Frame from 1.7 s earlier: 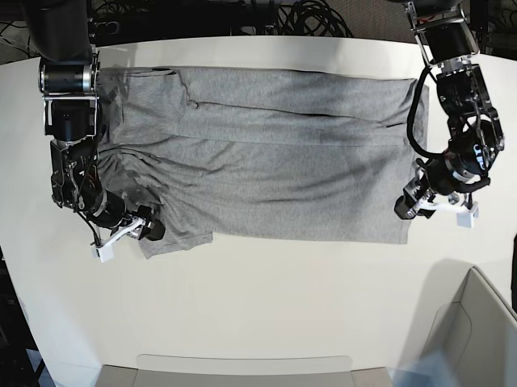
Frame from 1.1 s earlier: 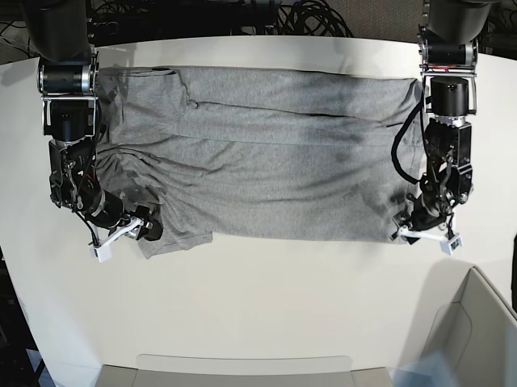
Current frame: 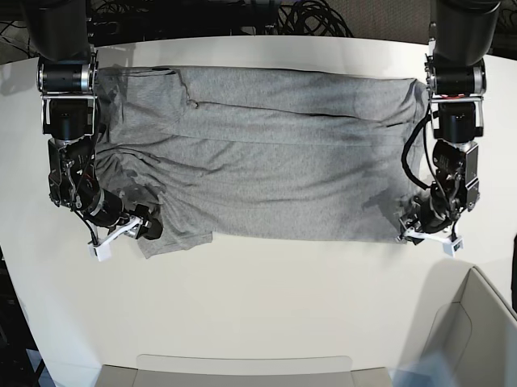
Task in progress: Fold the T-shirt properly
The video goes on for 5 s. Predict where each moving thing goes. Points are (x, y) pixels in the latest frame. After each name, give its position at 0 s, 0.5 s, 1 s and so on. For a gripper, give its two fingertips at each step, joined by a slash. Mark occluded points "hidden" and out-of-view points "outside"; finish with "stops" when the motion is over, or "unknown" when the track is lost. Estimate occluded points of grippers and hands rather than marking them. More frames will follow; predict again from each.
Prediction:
grey T-shirt with black lettering: (252, 156) (252, 156) (252, 156) (252, 157) (253, 164) (254, 172) stops
robot's left gripper: (410, 225)/(396, 234) (397, 228)/(382, 236) (384, 231)/(374, 235) (386, 242)/(384, 243) (406, 252)/(405, 253) (404, 247)/(403, 248) (416, 239)/(414, 240) stops
robot's right gripper: (157, 229)/(142, 222) (157, 229)/(142, 223) (158, 230)/(143, 224) (147, 239)/(144, 238) (136, 266)/(133, 266) (137, 270)/(134, 270) (144, 259)/(141, 259) (139, 276)/(121, 272) (147, 258)/(132, 250) (148, 250)/(145, 249) (158, 266)/(157, 266)

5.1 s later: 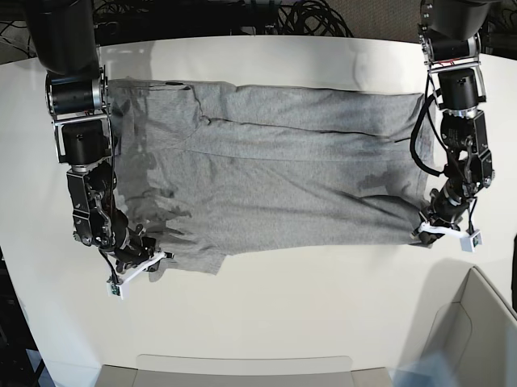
grey T-shirt with black lettering: (256, 169) (259, 168) (259, 164) (259, 156) (258, 150) (254, 146) (250, 142) (245, 135) stops
robot's left gripper: (415, 240)/(414, 241) (411, 244)/(409, 245) (410, 243)/(408, 244) (425, 228)/(424, 228) (421, 216)/(420, 216) (418, 203)/(417, 203) (414, 187)/(412, 188) (410, 164)/(408, 164) (408, 152)/(407, 152) (414, 145)/(402, 146) (434, 161)/(418, 162)
robot's right gripper: (156, 265)/(155, 265) (159, 258)/(157, 258) (149, 235)/(148, 235) (127, 222)/(125, 222) (129, 217)/(128, 217) (104, 215)/(103, 214) (89, 204)/(87, 204) (79, 179)/(78, 179) (91, 164)/(89, 164) (102, 147)/(98, 146) (109, 143)/(93, 139)

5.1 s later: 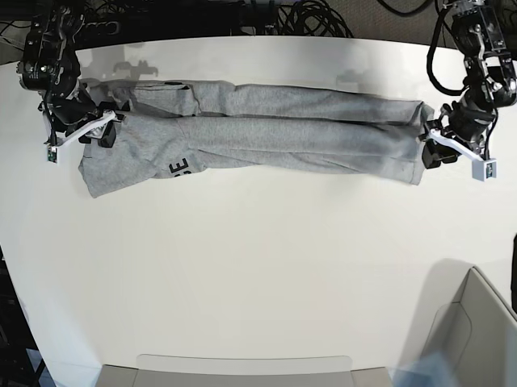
grey T-shirt with black lettering: (244, 132) (244, 132) (244, 132) (244, 132) (244, 132) (244, 132) (244, 132) (244, 132) (244, 132) (244, 132) (262, 132)
robot's left gripper: (433, 157)/(417, 158) (503, 242)/(493, 248) outside outside (465, 249)/(451, 252) (436, 197)/(421, 199) (416, 157)/(395, 158) (421, 139)/(402, 138) (414, 136)/(402, 133) (393, 129)/(385, 126) (428, 132)/(425, 132)
robot's right gripper: (109, 144)/(92, 140) (108, 200)/(90, 194) (99, 293)/(75, 290) (154, 357)/(120, 356) (147, 296)/(121, 296) (130, 228)/(111, 228) (110, 194)/(92, 191) (98, 183)/(81, 179) (99, 179)/(82, 176) (100, 176)/(83, 173) (109, 173)/(93, 168)

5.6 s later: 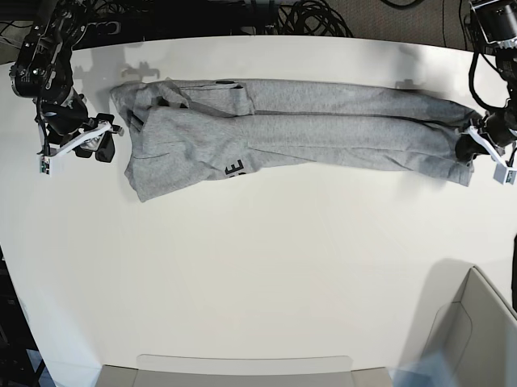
grey T-shirt with black lettering: (284, 131) (272, 131) (254, 131) (251, 131) (247, 131) (244, 131) (244, 131) (244, 131) (244, 131) (245, 131) (211, 139)
robot's left gripper: (457, 146)/(454, 145) (418, 144)/(415, 143) (345, 140)/(342, 139) (305, 137)/(302, 136) (300, 134)/(285, 130) (310, 135)/(299, 132) (318, 129)/(307, 126) (321, 127)/(310, 124) (321, 127)/(310, 123) (321, 122)/(310, 118) (322, 114)/(311, 111)
robot's right gripper: (108, 159)/(90, 155) (109, 159)/(92, 154) (109, 159)/(91, 155) (108, 159)/(91, 155) (108, 159)/(90, 155) (107, 159)/(90, 155) (121, 158)/(93, 157) (124, 147)/(109, 140) (144, 150)/(131, 145) (170, 149)/(156, 145) (119, 161)/(117, 160)

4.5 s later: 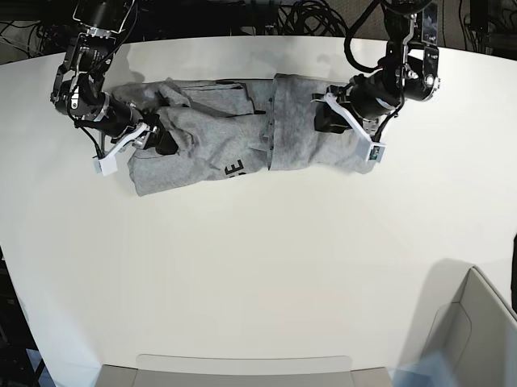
grey T-shirt with black lettering: (245, 131) (211, 139) (195, 145) (217, 145) (227, 148) (227, 148) (227, 148) (227, 148) (228, 150) stops
robot's left gripper: (321, 122)/(310, 118) (322, 114)/(311, 111) (348, 111)/(337, 109) (359, 106)/(349, 104) (359, 106)/(349, 105) (361, 108)/(350, 107) (361, 109)/(350, 107) (359, 108)/(349, 106) (359, 109)/(349, 107) (356, 114)/(345, 112) (305, 127)/(295, 123)
robot's right gripper: (170, 149)/(156, 145) (119, 161)/(117, 160) (130, 166)/(126, 165) (201, 164)/(197, 164) (236, 177)/(232, 177) (273, 165)/(250, 167) (330, 152)/(307, 162) (239, 168)/(223, 168) (234, 172)/(220, 172) (258, 211)/(243, 213) (196, 229)/(180, 227)

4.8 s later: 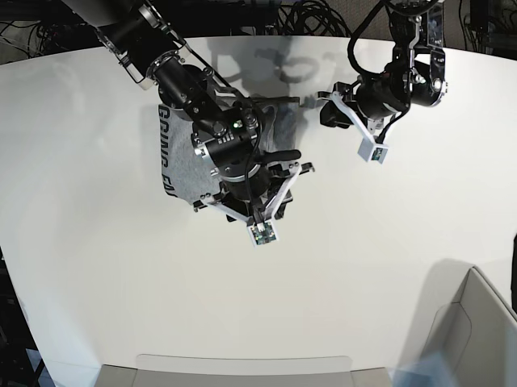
grey T-shirt with black lettering: (229, 152) (229, 152) (229, 152) (229, 152) (229, 152) (235, 157) (246, 164) (251, 176) (303, 192) (386, 199) (389, 197)
robot's left gripper: (328, 116)/(317, 112) (253, 147)/(247, 143) (231, 115)/(225, 109) (287, 147)/(280, 144) (248, 125)/(248, 124) (269, 135)/(269, 135) (289, 199)/(289, 199) (259, 161)/(258, 161) (332, 174)/(332, 173) (415, 187)/(415, 187) (454, 231)/(454, 231)
robot's right gripper: (269, 217)/(253, 221) (113, 205)/(99, 199) (106, 174)/(93, 171) (113, 171)/(102, 170) (144, 178)/(143, 178) (191, 137)/(190, 138) (236, 149)/(235, 149) (123, 186)/(122, 186) (124, 177)/(124, 177) (128, 177)/(127, 177) (126, 186)/(126, 186)

